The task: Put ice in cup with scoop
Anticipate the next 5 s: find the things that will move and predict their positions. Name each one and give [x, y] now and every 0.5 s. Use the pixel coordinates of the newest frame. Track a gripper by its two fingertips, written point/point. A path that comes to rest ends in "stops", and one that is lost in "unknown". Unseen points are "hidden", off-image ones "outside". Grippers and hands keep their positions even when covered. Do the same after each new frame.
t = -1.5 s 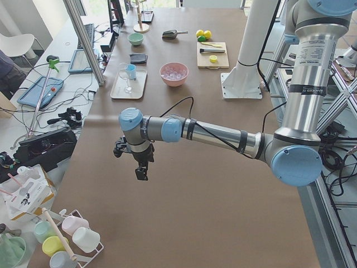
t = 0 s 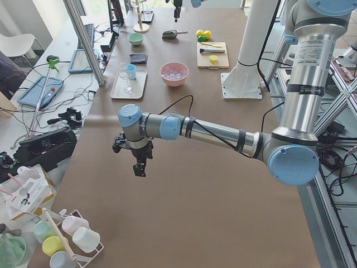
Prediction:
left gripper: [137, 175]/[144, 176] [140, 159]/[147, 161] [143, 144]/[149, 146] [147, 129]/[152, 131] [153, 115]/[158, 117] [158, 106]/[163, 108] [163, 97]/[168, 99] [168, 91]/[172, 92] [170, 88]/[174, 89] stops
right gripper: [176, 22]/[176, 20] [178, 26]/[179, 24] [181, 30]/[182, 27] [184, 34]/[184, 31] [184, 37]/[185, 33] [184, 37]/[185, 33] [185, 36]/[185, 34] [185, 35]/[185, 33] [185, 32]/[185, 30] [184, 30]/[185, 28] [183, 28]/[184, 27]

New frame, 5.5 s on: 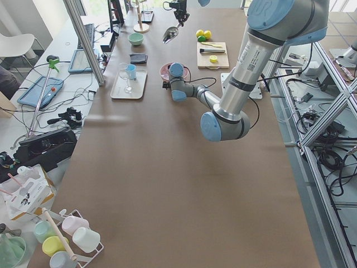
metal scoop: [172, 33] [178, 40] [179, 43] [178, 46] [177, 49] [177, 53] [177, 57] [178, 60] [177, 62] stops
right gripper: [181, 26]/[183, 26] [185, 29]/[188, 29] [185, 29]/[187, 29] [182, 31]/[184, 31] [179, 33]/[181, 33] [178, 39]/[180, 39] [178, 46]/[180, 46] [178, 52]/[180, 52] stops

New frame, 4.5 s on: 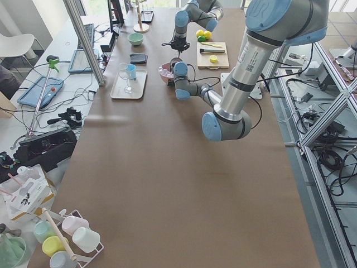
metal scoop: [176, 63] [175, 64] [175, 64] [174, 64] [173, 63] [173, 63] [170, 60] [165, 55] [160, 50] [144, 49] [139, 51]
clear ice cube: [161, 71] [161, 77] [160, 82] [160, 86] [160, 86] [160, 86] [160, 86] [160, 86] [160, 86] [160, 86] hidden
left gripper: [170, 85]/[174, 87] [171, 85]/[174, 86] [171, 85]/[175, 86] [171, 85]/[175, 86] [171, 85]/[175, 86] [171, 85]/[175, 86] [171, 85]/[175, 86] [171, 86]/[175, 87] [171, 86]/[175, 87] [169, 86]/[173, 87] [161, 92]/[165, 94]
right gripper: [178, 53]/[181, 53] [179, 54]/[181, 54] [180, 54]/[182, 55] [180, 55]/[183, 55] [181, 54]/[183, 55] [182, 54]/[184, 54] [180, 52]/[182, 53] [176, 48]/[178, 49] [172, 44]/[174, 45] [158, 42]/[160, 43] [152, 43]/[154, 44]

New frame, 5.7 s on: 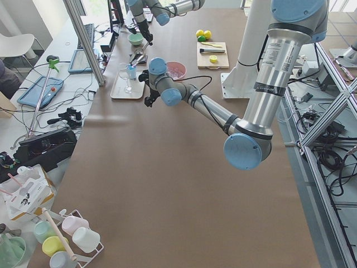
metal scoop: [139, 56] [138, 51] [138, 47] [144, 40] [155, 31] [167, 23] [170, 21] [171, 23] [172, 24] stops
left gripper: [147, 105]/[150, 107] [136, 135]/[139, 135] [126, 164]/[127, 163] [124, 181]/[125, 178] [127, 189]/[128, 186] [131, 197]/[132, 194] [135, 200]/[136, 198] [140, 202]/[140, 199] [141, 201]/[142, 199] [140, 198]/[141, 196] [139, 196]/[140, 194]
right gripper: [150, 44]/[152, 45] [150, 40]/[152, 41] [150, 36]/[152, 36] [156, 31]/[158, 31] [168, 25]/[169, 26] [179, 20]/[180, 21] [183, 19]/[183, 21] [183, 21]/[183, 23] [184, 22]/[184, 24] [184, 21]/[184, 25] outside

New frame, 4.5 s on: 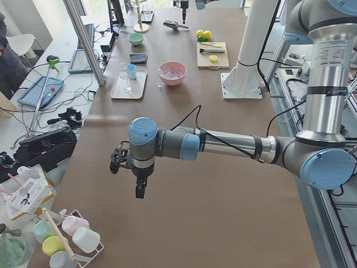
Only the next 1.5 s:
left gripper: [139, 198]/[141, 196] [138, 196]/[140, 194] [138, 194]/[139, 192] [137, 192]/[138, 190]

